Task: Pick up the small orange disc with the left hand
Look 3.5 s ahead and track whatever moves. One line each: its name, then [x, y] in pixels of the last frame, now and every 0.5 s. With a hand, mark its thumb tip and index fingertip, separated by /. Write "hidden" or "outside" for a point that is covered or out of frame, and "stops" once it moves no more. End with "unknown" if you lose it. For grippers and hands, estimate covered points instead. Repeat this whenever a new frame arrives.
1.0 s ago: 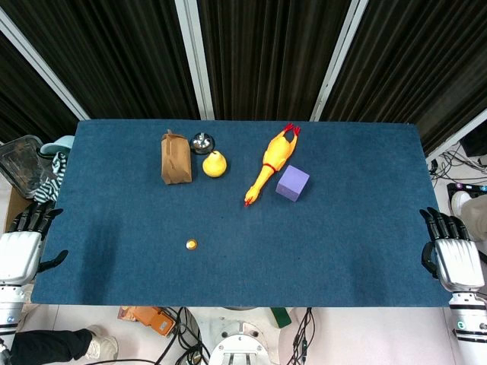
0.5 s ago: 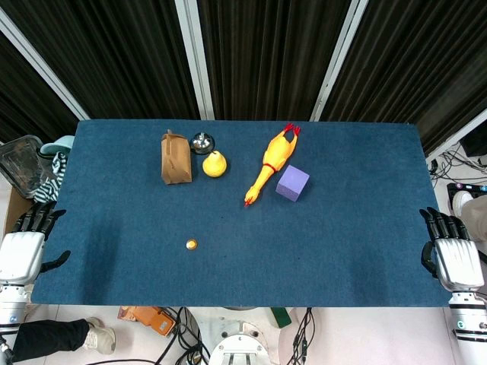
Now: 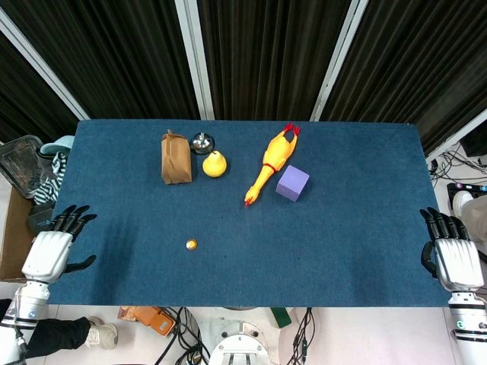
small orange disc: [192, 244] [192, 244] [192, 244] [192, 244] [192, 244] [191, 244] [188, 243] [180, 230]
left robot hand: [94, 257]/[96, 216] [157, 255]/[168, 217] [177, 254]/[187, 221] [175, 255]/[183, 229] [186, 256]/[193, 235] [191, 254]/[194, 239] [189, 249]/[191, 237] [180, 236]/[183, 226]

